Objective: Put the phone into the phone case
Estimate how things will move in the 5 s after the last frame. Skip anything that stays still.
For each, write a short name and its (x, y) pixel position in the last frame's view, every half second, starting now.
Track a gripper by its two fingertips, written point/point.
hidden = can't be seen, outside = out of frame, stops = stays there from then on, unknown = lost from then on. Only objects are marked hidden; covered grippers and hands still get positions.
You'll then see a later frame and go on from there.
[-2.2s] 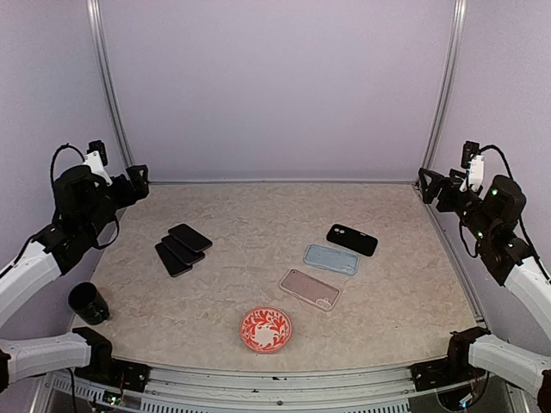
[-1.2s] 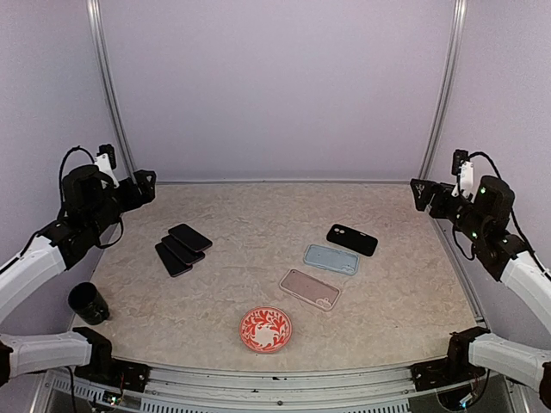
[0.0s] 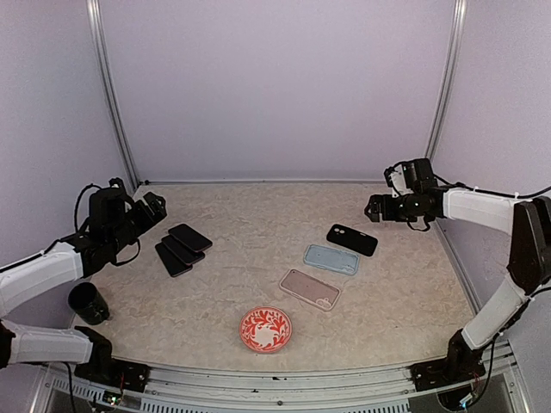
black phone case: (352, 240) (352, 240) (352, 240) (352, 240) (352, 240) (349, 229) (345, 218) (338, 195) (315, 196) (302, 196) (300, 195)
robot's left gripper: (139, 218)/(163, 200) (145, 222)/(170, 205) (146, 225)/(171, 209) (146, 224)/(171, 207) (144, 223)/(169, 206) (144, 224)/(169, 206) (146, 225)/(171, 208) (163, 224)/(190, 212) (222, 201)/(250, 196) (267, 205)/(291, 207) (281, 215)/(301, 216)
robot's right gripper: (365, 212)/(393, 212) (356, 219)/(376, 214) (353, 224)/(367, 217) (348, 227)/(358, 220) (347, 231)/(353, 226) (346, 229)/(347, 229) (347, 223)/(347, 222) (347, 181)/(347, 181) (326, 188)/(327, 188) (309, 187)/(310, 187) (310, 184)/(311, 184)

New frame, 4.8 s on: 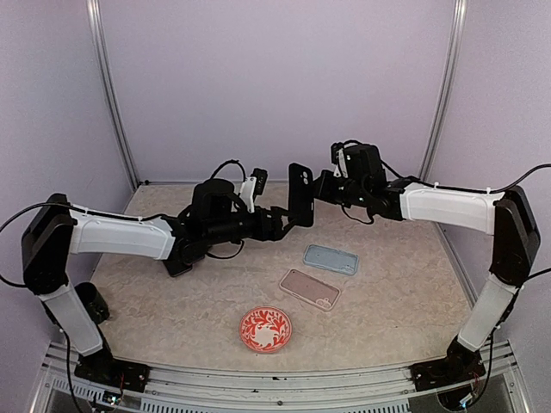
black phone case: (300, 195) (299, 194) (298, 198) (296, 206) (289, 220) (283, 233) (284, 241) (285, 245) (281, 230) (278, 217) (280, 219)
robot's left gripper: (277, 216)/(298, 218) (286, 218)/(298, 218) (289, 217)/(293, 217) (283, 224)/(286, 225) (265, 221)/(268, 222) (261, 249)/(263, 251) (262, 257)/(264, 259) (262, 258)/(264, 260) (238, 224)/(258, 238) (177, 189)/(204, 186) (167, 195)/(195, 186)
robot's right gripper: (311, 186)/(312, 186) (309, 185)/(310, 185) (310, 186)/(310, 186) (306, 178)/(323, 180) (297, 213)/(313, 188) (306, 219)/(309, 196) (300, 228)/(297, 219) (299, 233)/(299, 231) (297, 222)/(296, 221) (288, 209)/(289, 209) (288, 212)/(290, 213)

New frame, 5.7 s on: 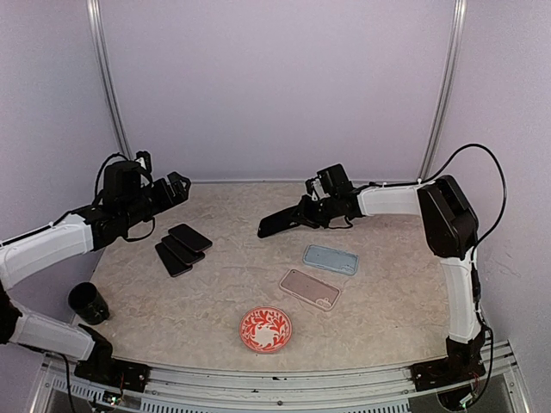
black phone: (190, 237) (190, 237) (190, 237) (190, 237) (190, 237) (190, 237) (190, 237) (195, 237) (201, 238) (206, 239) (211, 240)
robot's left gripper: (161, 195)/(188, 182) (162, 197)/(188, 183) (161, 201)/(187, 187) (156, 200)/(181, 185) (156, 202)/(180, 188) (170, 211)/(193, 198) (174, 220)/(195, 208) (178, 224)/(199, 212) (185, 224)/(206, 213) (188, 224)/(209, 214) (196, 226)/(217, 216)
robot's right gripper: (290, 218)/(295, 221) (282, 227)/(296, 230) (277, 230)/(299, 229) (282, 229)/(307, 225) (271, 217)/(295, 212) (236, 228)/(254, 216) (222, 240)/(238, 225) (214, 245)/(230, 228) (217, 250)/(234, 233) (219, 255)/(237, 239) (219, 258)/(239, 241)

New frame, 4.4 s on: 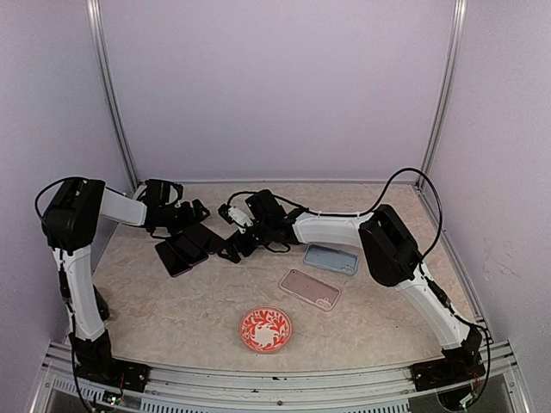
black phone: (205, 238) (210, 240) (216, 243) (223, 247) (225, 249) (225, 249) (226, 248) (227, 248) (232, 249) (237, 243) (239, 235)
robot's left gripper: (188, 224)/(209, 214) (195, 225)/(216, 216) (200, 227)/(221, 219) (210, 234)/(232, 226) (209, 237)/(231, 228) (205, 239)/(226, 229) (194, 210)/(217, 199) (185, 206)/(208, 194) (182, 215)/(206, 204) (186, 217)/(209, 206) (195, 220)/(215, 209)
robot's right gripper: (219, 255)/(237, 239) (220, 257)/(239, 240) (222, 260)/(242, 243) (225, 265)/(245, 246) (226, 265)/(245, 243) (229, 265)/(247, 243) (232, 266)/(247, 247) (234, 265)/(246, 248) (240, 266)/(253, 248) (243, 261)/(257, 242) (248, 254)/(261, 233)

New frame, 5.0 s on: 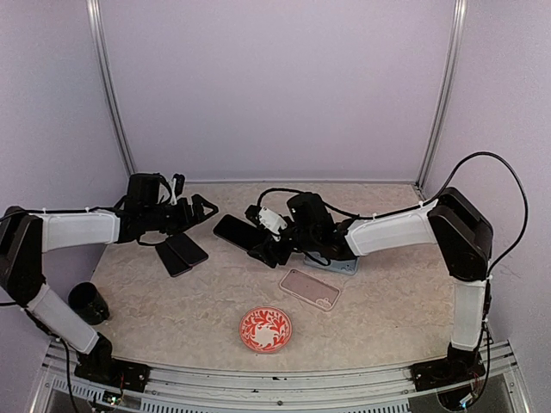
black phone: (239, 234) (238, 235) (237, 238) (238, 237) (238, 235) (237, 233) (233, 231) (225, 220) (225, 208) (243, 204) (257, 211)
robot's left gripper: (196, 221)/(216, 210) (211, 221)/(226, 210) (224, 225)/(234, 217) (231, 231)/(238, 225) (233, 231)/(236, 228) (235, 230)/(236, 229) (229, 226)/(230, 225) (220, 216)/(221, 215) (222, 205)/(223, 204) (243, 200)/(244, 199) (254, 207)/(255, 207)
robot's right gripper: (249, 254)/(261, 233) (251, 256)/(261, 231) (249, 260)/(257, 233) (248, 259)/(256, 232) (249, 257)/(257, 229) (250, 258)/(259, 228) (256, 230)/(273, 194) (280, 196)/(302, 180) (293, 198)/(316, 196) (291, 203)/(314, 207) (290, 212)/(313, 218)

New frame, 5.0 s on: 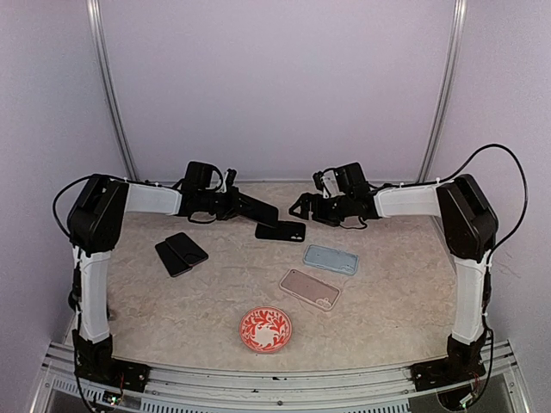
black phone case: (280, 231) (280, 231) (280, 231) (276, 240) (273, 250) (272, 250) (272, 250) (272, 250) (272, 248) (270, 245) (269, 239)
black phone: (257, 211) (265, 216) (269, 219) (268, 225) (263, 232) (257, 226) (239, 234) (221, 226) (209, 218) stops
robot's left gripper: (253, 208)/(254, 207) (262, 214)/(263, 213) (264, 216)/(265, 215) (264, 220)/(265, 220) (258, 231)/(259, 229) (253, 224)/(254, 223) (238, 230)/(239, 229) (216, 221)/(217, 220) (205, 217)/(207, 216) (205, 219)/(206, 218) (202, 214)/(203, 212)
robot's right gripper: (290, 212)/(313, 218) (292, 222)/(314, 228) (289, 223)/(310, 229) (281, 226)/(301, 232) (271, 231)/(292, 235) (273, 231)/(294, 235) (274, 228)/(295, 229) (264, 257)/(278, 245) (262, 284)/(271, 268) (253, 282)/(264, 266) (240, 267)/(255, 250)

